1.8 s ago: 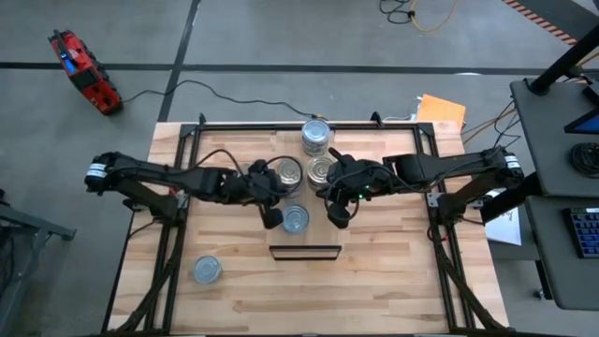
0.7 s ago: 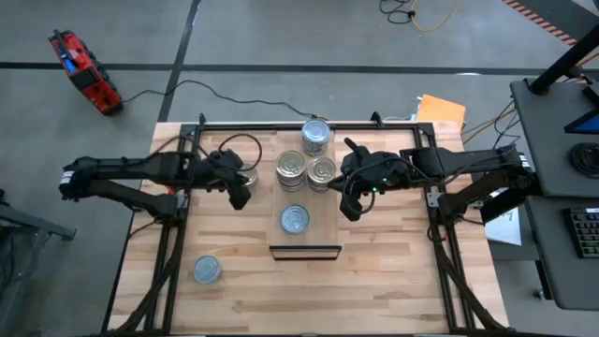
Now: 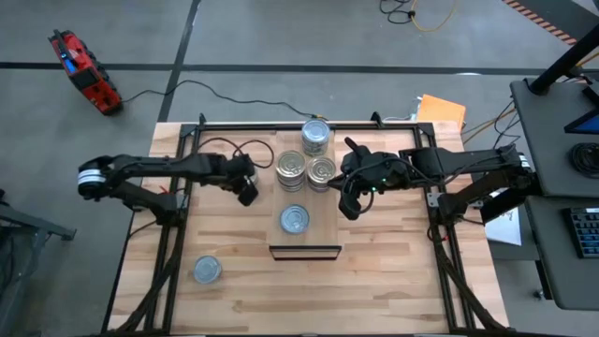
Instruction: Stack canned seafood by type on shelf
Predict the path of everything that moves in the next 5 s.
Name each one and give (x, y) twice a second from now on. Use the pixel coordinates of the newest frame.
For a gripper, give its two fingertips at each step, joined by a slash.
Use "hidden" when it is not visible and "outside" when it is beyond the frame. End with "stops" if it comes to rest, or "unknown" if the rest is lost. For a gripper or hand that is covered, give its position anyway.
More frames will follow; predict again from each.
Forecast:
tall can with blue and pink label: (246, 179) (246, 186) hidden hidden hidden (241, 195) (242, 192) (243, 190) (243, 190) (243, 190) (238, 184)
robot's left gripper: (244, 184)/(244, 184) (245, 195)/(245, 195) (248, 179)/(248, 179) (247, 190)/(247, 190) (242, 217)/(242, 217) (243, 220)/(243, 220) (239, 196)/(244, 197) (233, 183)/(253, 188) (232, 185)/(253, 190) (239, 188)/(252, 190) (233, 191)/(243, 194)

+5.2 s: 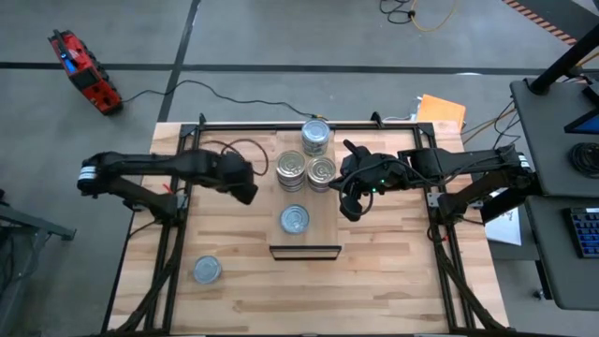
tall can with blue and pink label: (234, 181) (253, 177) (278, 194) (294, 205) (305, 209) (308, 211) (321, 183) (326, 168) (323, 168) stops
robot's left gripper: (230, 184)/(239, 188) (239, 168)/(244, 179) (272, 188)/(274, 203) (287, 200)/(288, 216) (295, 204)/(296, 220) (296, 200)/(298, 225) (276, 193)/(282, 219) (268, 180)/(274, 202) (266, 179)/(271, 199) stops
robot's right gripper: (330, 185)/(330, 185) (329, 184)/(329, 184) (324, 197)/(324, 188) (319, 207)/(319, 179) (318, 219)/(314, 195) (314, 217)/(311, 201) (323, 186)/(324, 172) (333, 169)/(334, 157) (329, 166)/(330, 155) (328, 169)/(329, 157) (326, 173)/(328, 158)

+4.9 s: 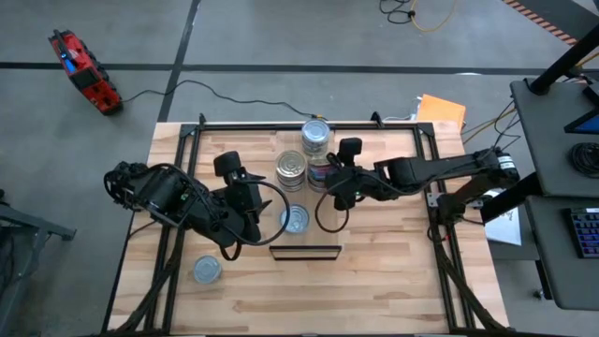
robot's left gripper: (265, 179)/(270, 199) (264, 178)/(270, 198) (264, 177)/(270, 197) (264, 177)/(270, 196) (264, 177)/(270, 196) (263, 174)/(270, 194) (263, 198)/(269, 216) (240, 258)/(247, 275) (227, 284)/(235, 299) (225, 286)/(225, 286) (217, 271)/(217, 271)
robot's right gripper: (326, 173)/(328, 158) (324, 180)/(327, 163) (324, 182)/(327, 162) (323, 183)/(329, 160) (322, 182)/(329, 158) (323, 181)/(331, 157) (339, 223)/(338, 199) (366, 280)/(362, 252) (373, 300)/(371, 272) (357, 292)/(361, 268) (349, 279)/(356, 257)

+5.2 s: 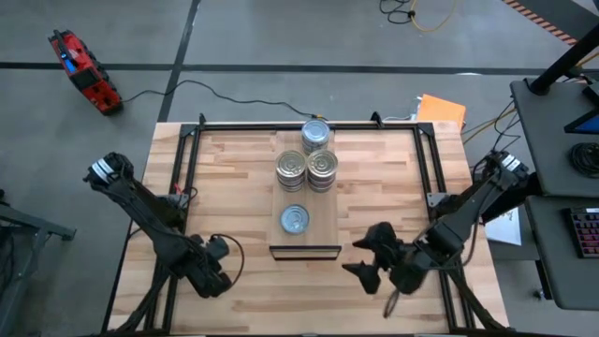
flat can with green label: hidden hidden (226, 283) (247, 294) (260, 297) (262, 296) (262, 295) (262, 295) (268, 295) (276, 296) (282, 297)
robot's left gripper: (216, 269)/(216, 269) (210, 277)/(210, 277) (227, 295)/(227, 295) (255, 310)/(255, 310) (272, 303)/(272, 303) (254, 308)/(254, 308) (252, 312)/(252, 312) (247, 299)/(247, 299) (254, 297)/(254, 297) (263, 300)/(263, 300) (274, 308)/(274, 308)
robot's right gripper: (344, 266)/(353, 246) (346, 258)/(354, 241) (346, 259)/(353, 243) (357, 274)/(364, 261) (358, 289)/(362, 283) (347, 300)/(348, 298) (328, 313)/(329, 313) (319, 312)/(319, 312) (314, 303)/(314, 303) stops

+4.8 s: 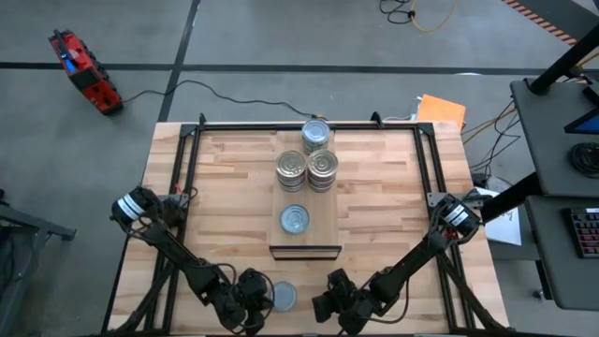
robot's left gripper: (273, 306)/(273, 306) (273, 307)/(273, 307) (274, 300)/(274, 300) (274, 299)/(274, 299) (272, 299)/(272, 299) (269, 299)/(269, 299) (273, 307)/(273, 307) (263, 299)/(263, 299) (254, 297)/(254, 297) (259, 298)/(259, 298) (260, 300)/(260, 300)
robot's right gripper: (313, 300)/(313, 300) (311, 301)/(311, 301) (306, 302)/(310, 300) (297, 308)/(308, 301) (295, 305)/(307, 298) (291, 304)/(303, 296) stops

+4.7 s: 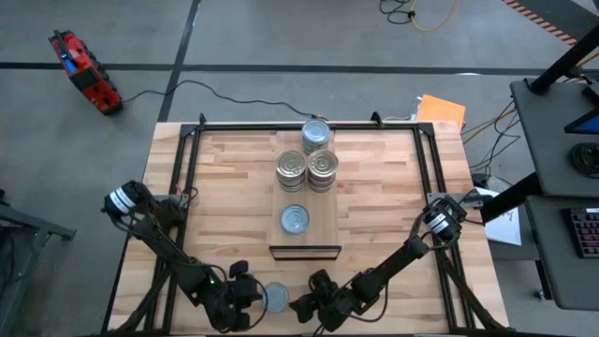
flat can with green label: (274, 297) (275, 297) (276, 297) (276, 295) (278, 287) (279, 283) (279, 287) (269, 277) (245, 252) (235, 242) (234, 241)
robot's left gripper: (260, 299)/(260, 299) (262, 302)/(262, 302) (261, 300)/(261, 300) (261, 299)/(261, 299) (264, 301)/(264, 301) (266, 283)/(266, 283) (265, 290)/(265, 290) (264, 295)/(264, 295) (264, 297)/(264, 297) (243, 291)/(243, 291) (225, 258)/(225, 258)
robot's right gripper: (290, 305)/(303, 299) (286, 305)/(300, 298) (286, 304)/(299, 297) (282, 302)/(294, 294) (282, 301)/(294, 292) (282, 300)/(294, 292) (282, 300)/(295, 292) (281, 300)/(295, 291) (282, 301)/(295, 291) (300, 303)/(313, 290) (317, 282)/(328, 266)

